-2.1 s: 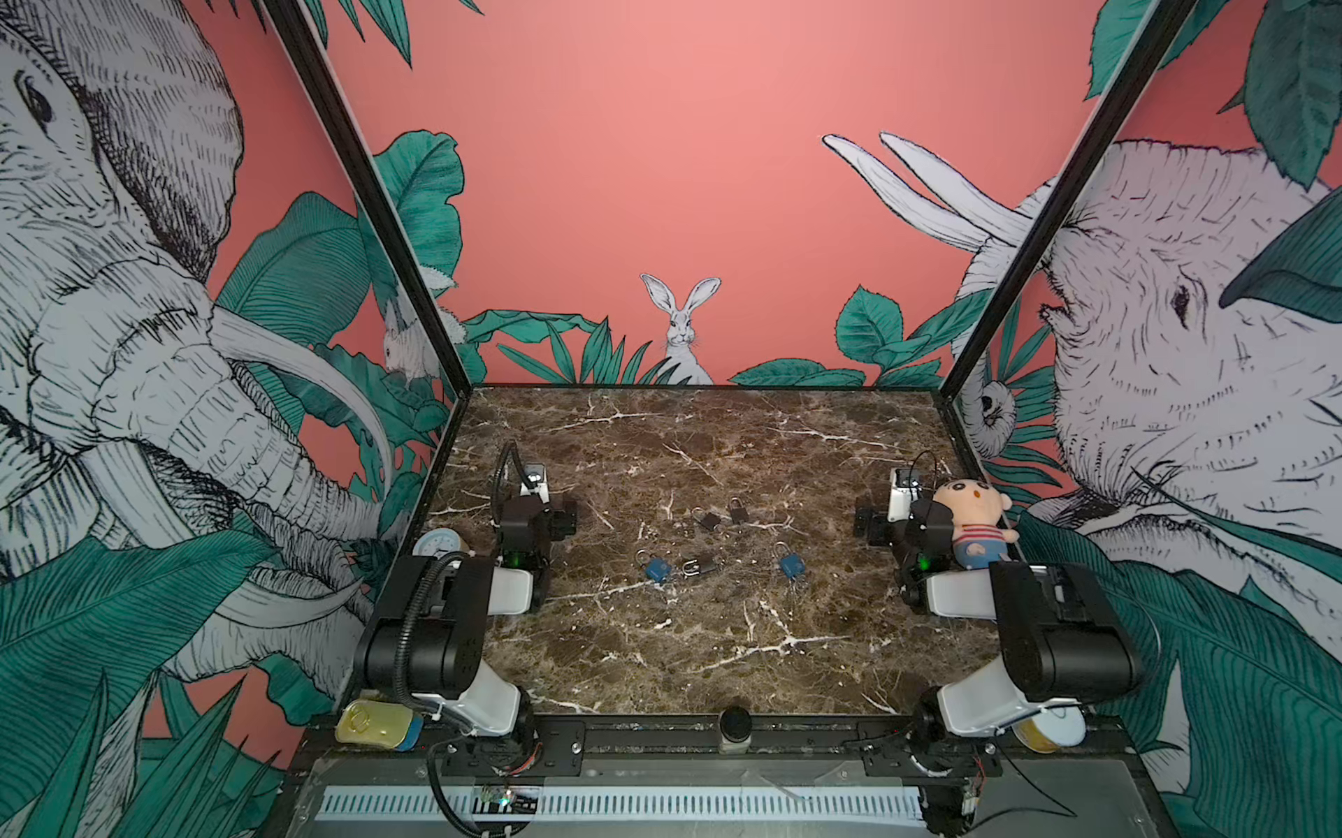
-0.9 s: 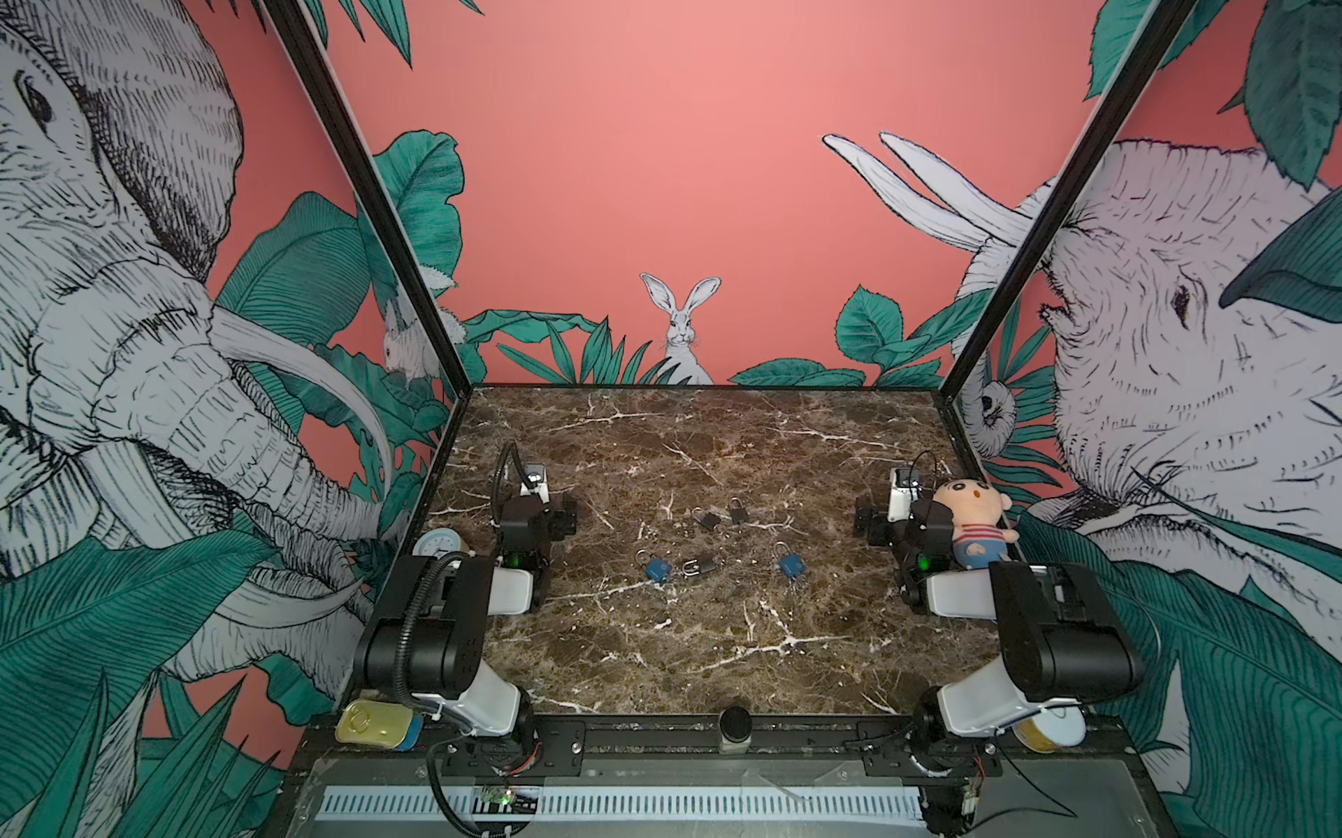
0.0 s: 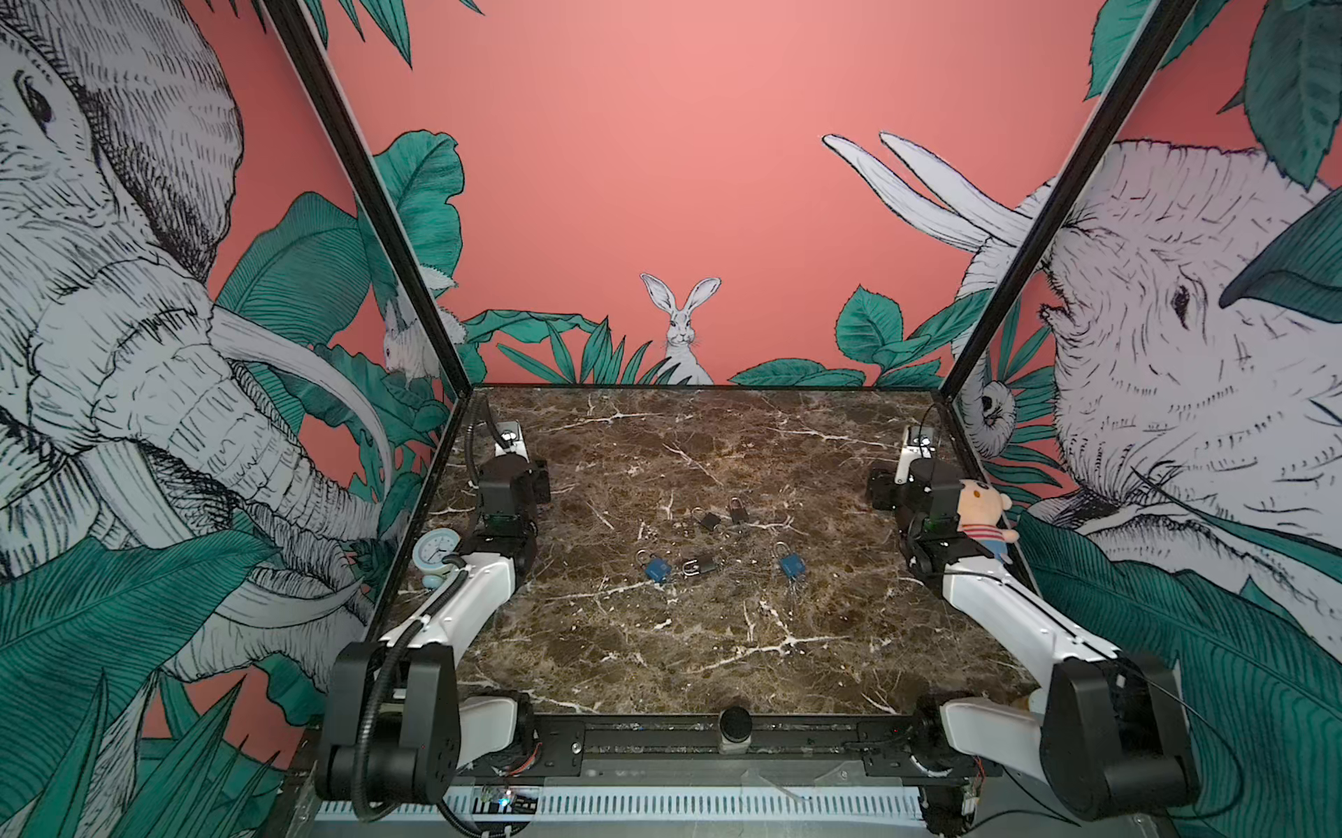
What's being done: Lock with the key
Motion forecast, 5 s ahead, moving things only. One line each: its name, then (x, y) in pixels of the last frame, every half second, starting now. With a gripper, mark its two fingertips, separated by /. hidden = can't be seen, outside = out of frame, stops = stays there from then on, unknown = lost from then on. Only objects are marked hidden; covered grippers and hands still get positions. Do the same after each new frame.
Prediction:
robot's left gripper: (498, 461)/(529, 457) (549, 488)/(572, 484) (570, 500)/(590, 497) (571, 501)/(590, 498) (573, 503)/(591, 500) (574, 503)/(590, 501) (601, 500)/(614, 499) (685, 512)/(696, 512) (715, 514)/(726, 515) (724, 518)/(735, 519) (730, 515)/(738, 516)
robot's right gripper: (876, 461)/(917, 465) (812, 530)/(842, 525) (787, 569)/(809, 563) (779, 570)/(802, 563) (781, 571)/(800, 565) (782, 568)/(796, 563) (778, 553)/(792, 548) (748, 551)/(762, 543) (739, 546)/(753, 538) stops

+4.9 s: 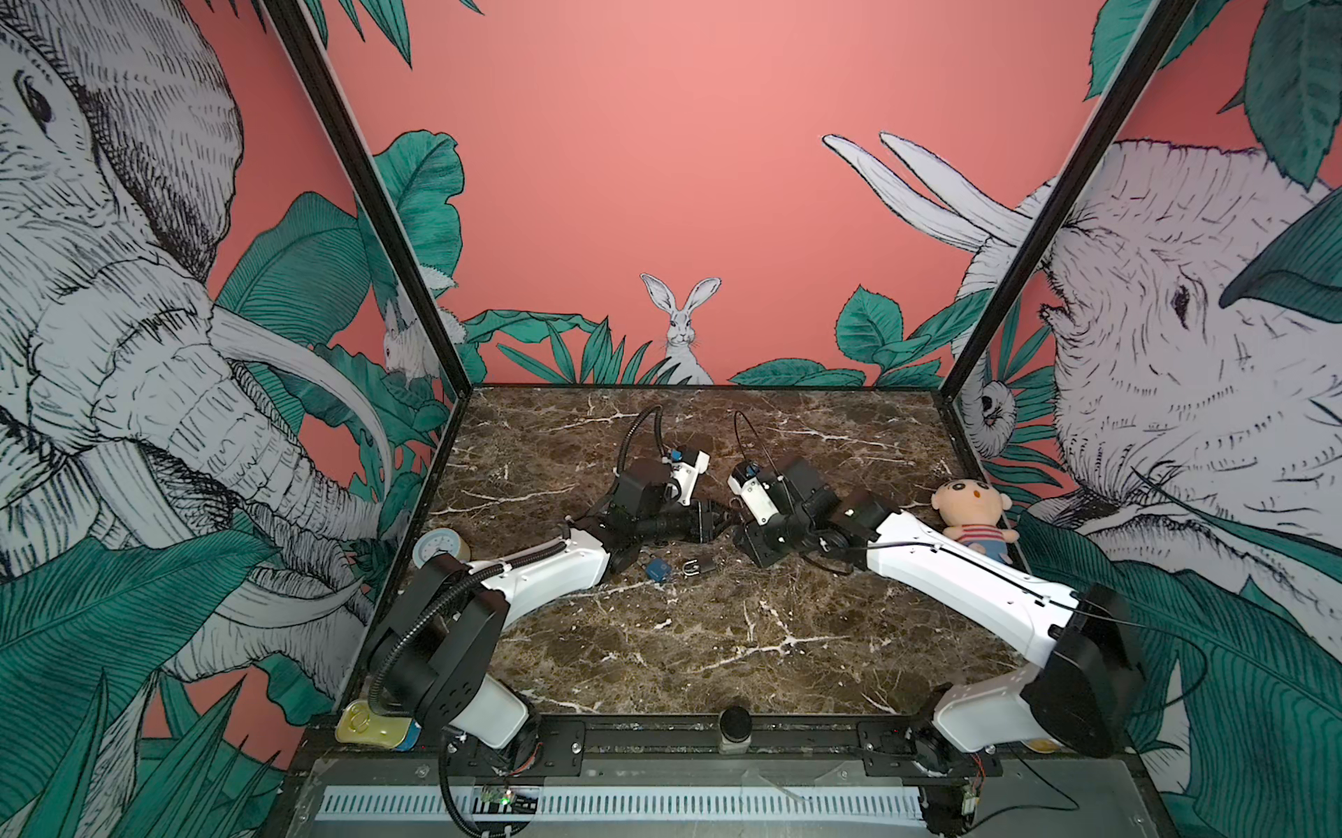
blue padlock: hidden hidden hidden (740, 515) (742, 492) (742, 489) (743, 487) (744, 490) (749, 482) (738, 505) (740, 511)
robot's left gripper: (729, 515)/(738, 515) (734, 516)/(739, 516) (738, 511)/(740, 511) (731, 497)/(733, 496) (729, 468)/(730, 467) (736, 476)/(738, 475) (737, 471)/(739, 470) (736, 470)/(738, 469) (727, 470)/(740, 461) (703, 461)/(716, 458) (719, 480)/(727, 480)
robot's right gripper: (735, 543)/(749, 536) (734, 545)/(748, 537) (728, 546)/(751, 533) (760, 517)/(782, 512) (751, 513)/(770, 507) (743, 498)/(758, 491) (743, 496)/(754, 492) (743, 498)/(747, 496) (747, 495)/(750, 494) (742, 517)/(744, 516) (743, 525)/(745, 524)

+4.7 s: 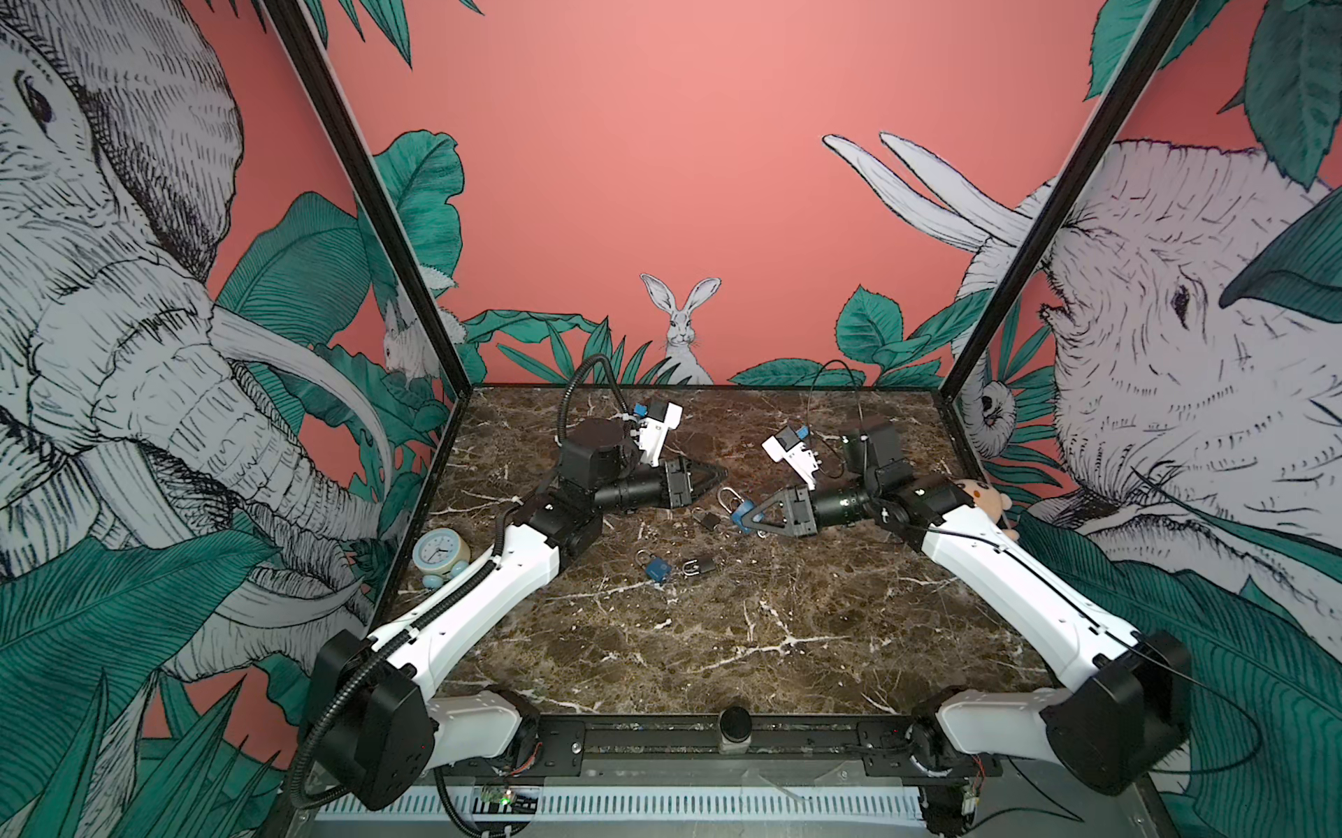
robot's left gripper: (714, 473)/(724, 472) (720, 483)/(727, 483) (720, 486)/(725, 486) (721, 490)/(724, 490) (723, 489)/(724, 489) (723, 490)/(724, 490) (724, 490)/(725, 490) (730, 498)/(731, 498) stops

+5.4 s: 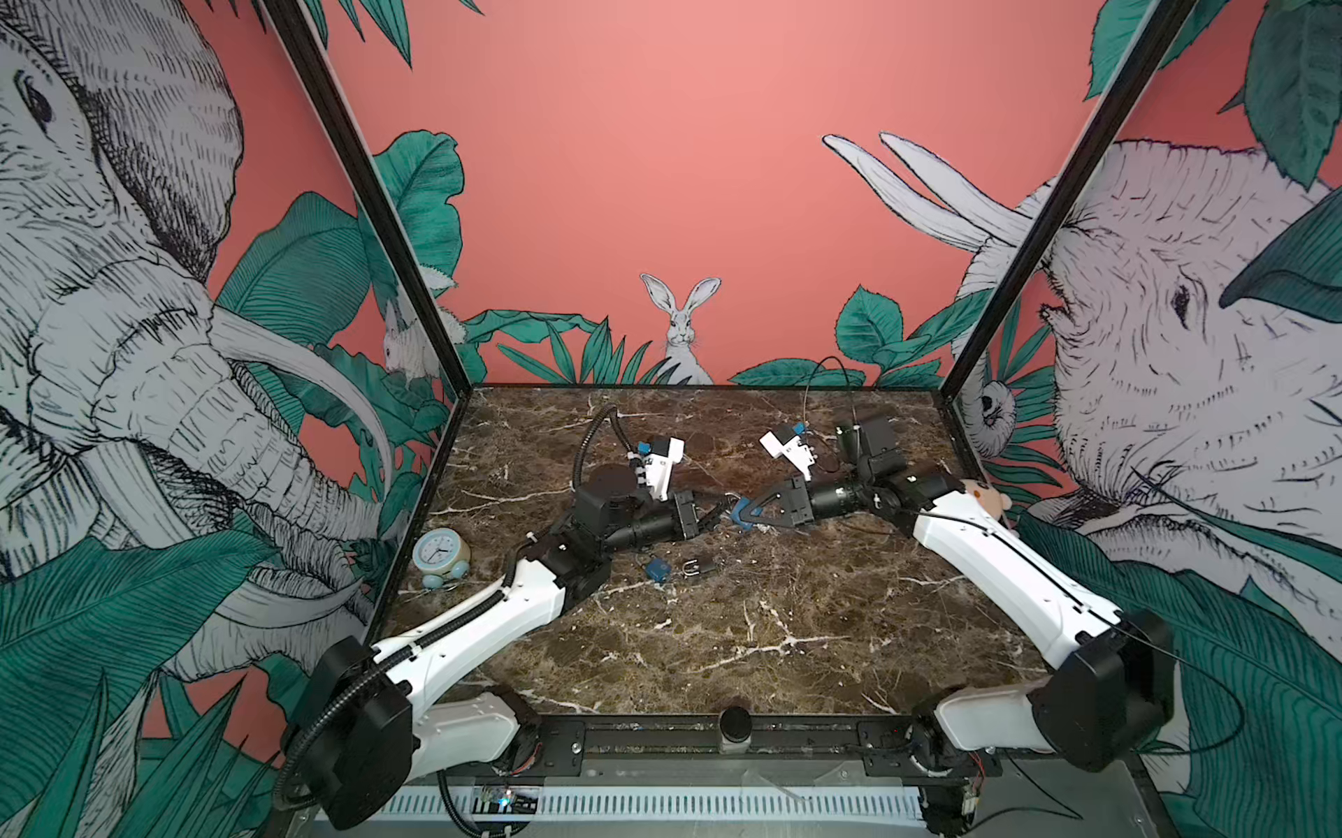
blue padlock: (742, 511) (739, 502) (730, 487) (719, 471) (730, 457) (730, 459) (730, 459) (728, 453) (712, 440) (707, 441) (742, 473)
silver key: (763, 528) (760, 521) (750, 504) (738, 484) (749, 473) (749, 476) (749, 476) (747, 472) (743, 476) (756, 479) hidden
robot's left gripper: (730, 505)/(732, 505) (732, 490)/(737, 489) (731, 489)/(733, 489) (714, 466)/(715, 466) (718, 447)/(719, 446) (719, 448)/(720, 447) (718, 447)/(719, 447) (718, 444)/(719, 443) (713, 442)/(714, 441) (689, 422)/(690, 421) (741, 480)/(743, 480)
robot's right gripper: (740, 516)/(741, 517) (738, 510)/(740, 510) (738, 508)/(739, 508) (744, 499)/(749, 500) (745, 477)/(749, 478) (746, 478)/(747, 478) (744, 478)/(745, 478) (741, 476)/(741, 476) (743, 481)/(743, 481) (751, 492)/(751, 492) (817, 492)/(817, 492)

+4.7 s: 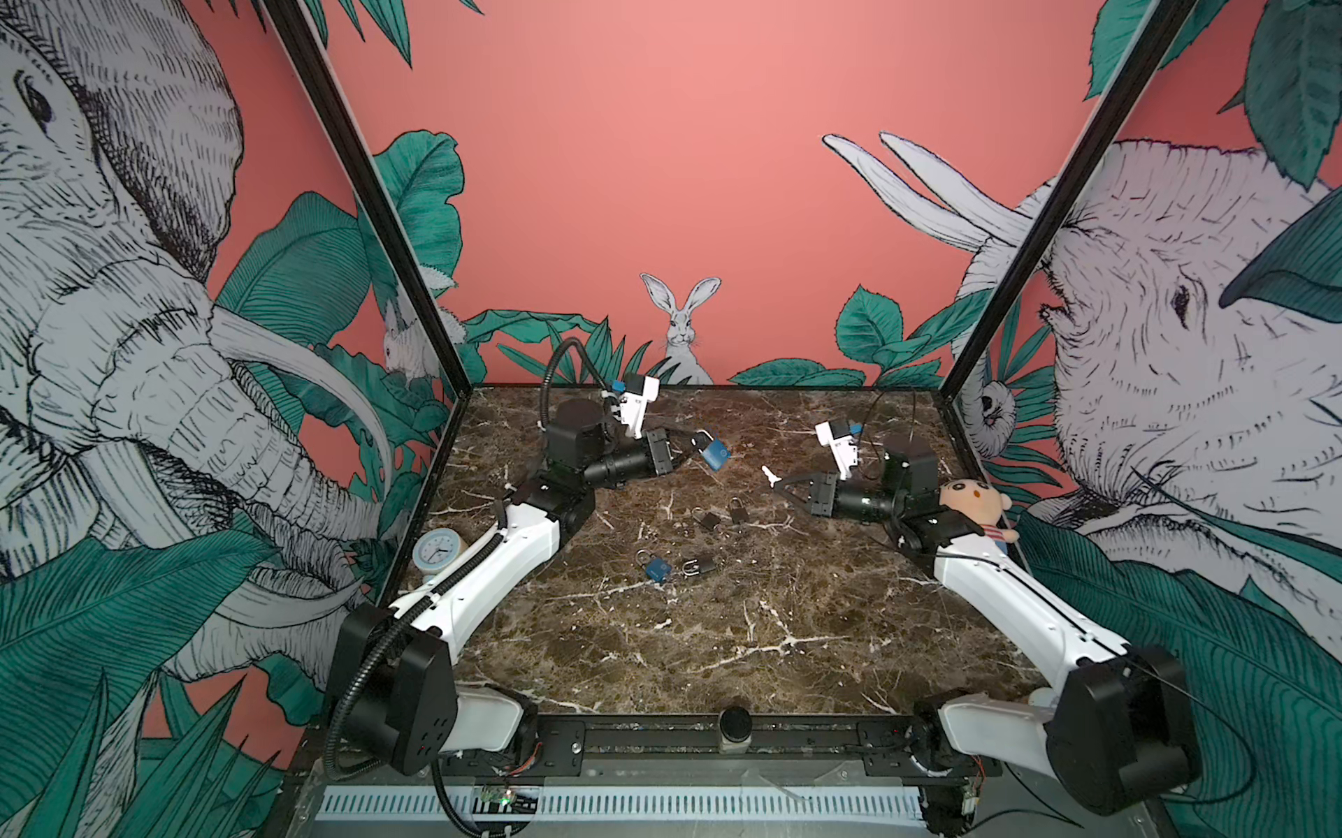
blue padlock: (713, 450) (761, 489) (797, 522) (810, 534) stops
robot's left gripper: (703, 440)/(705, 439) (760, 491)/(762, 491) (803, 512)/(805, 511) (810, 519)/(812, 519) (810, 518)/(811, 518) (804, 519)/(813, 516) (785, 514)/(796, 510) (767, 469)/(777, 466) (732, 476)/(742, 473) (715, 483)/(725, 479) (711, 487)/(722, 484)
robot's right gripper: (774, 487)/(774, 487) (838, 504)/(838, 504) (851, 512)/(851, 512) (850, 520)/(850, 520) (850, 521)/(850, 521) (849, 521)/(850, 521) (851, 523)/(851, 523) (836, 532)/(837, 532) (831, 522)/(831, 522) (823, 528)/(823, 528) (819, 523)/(823, 525)

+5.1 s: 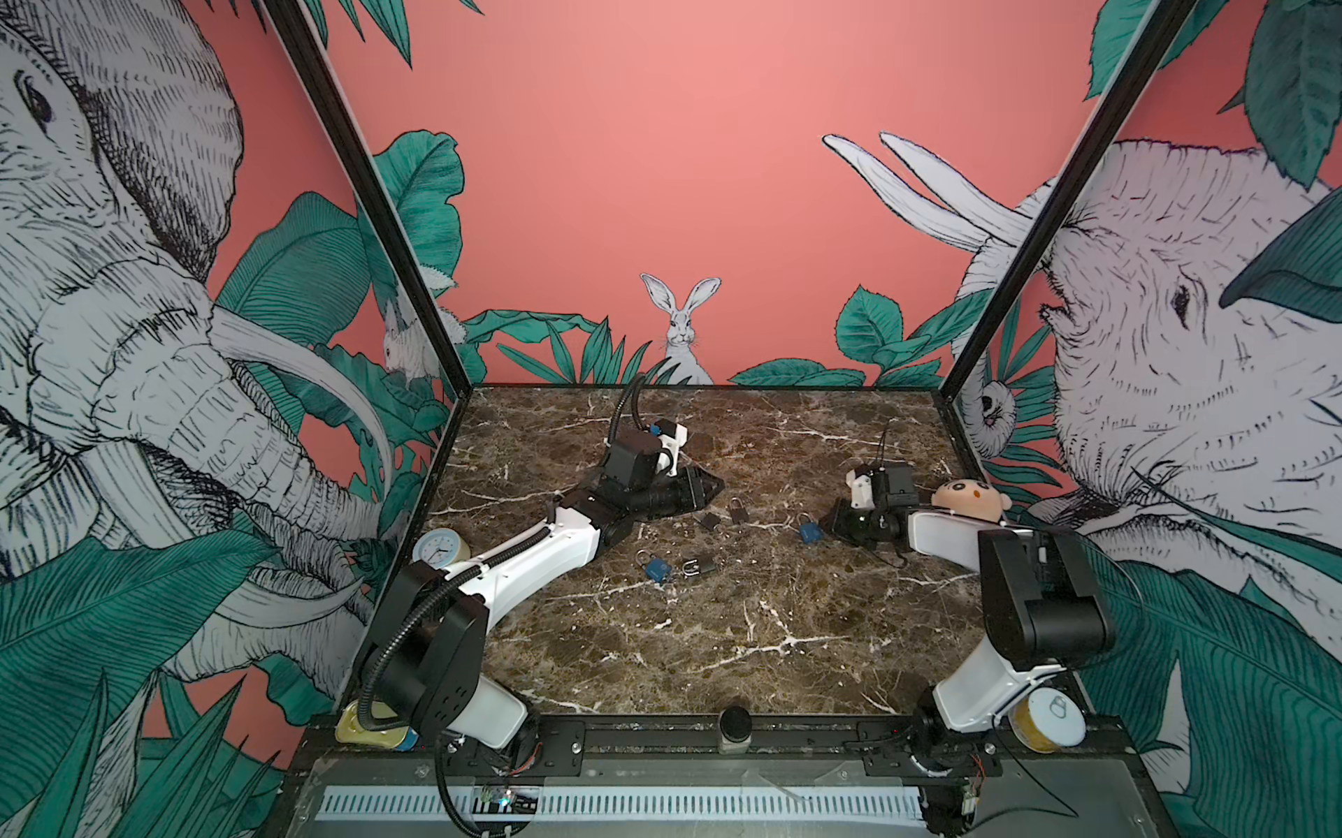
robot's left gripper: (711, 487)/(722, 484) (706, 488)/(717, 485) (662, 501)/(674, 497) (630, 512)/(641, 507) (623, 514)/(635, 509) (620, 516)/(632, 511) (619, 518)/(631, 513) (621, 521)/(633, 516) (653, 522)/(664, 518) (689, 525)/(699, 521) (695, 522)/(706, 519)
robot's right gripper: (819, 523)/(823, 525) (816, 513)/(823, 515) (777, 518)/(789, 519) (739, 519)/(758, 517) (731, 513)/(751, 510) (728, 514)/(746, 512) (729, 513)/(745, 510) (728, 516)/(740, 513) (721, 528)/(732, 524) (709, 539)/(719, 534) (707, 541)/(717, 535)

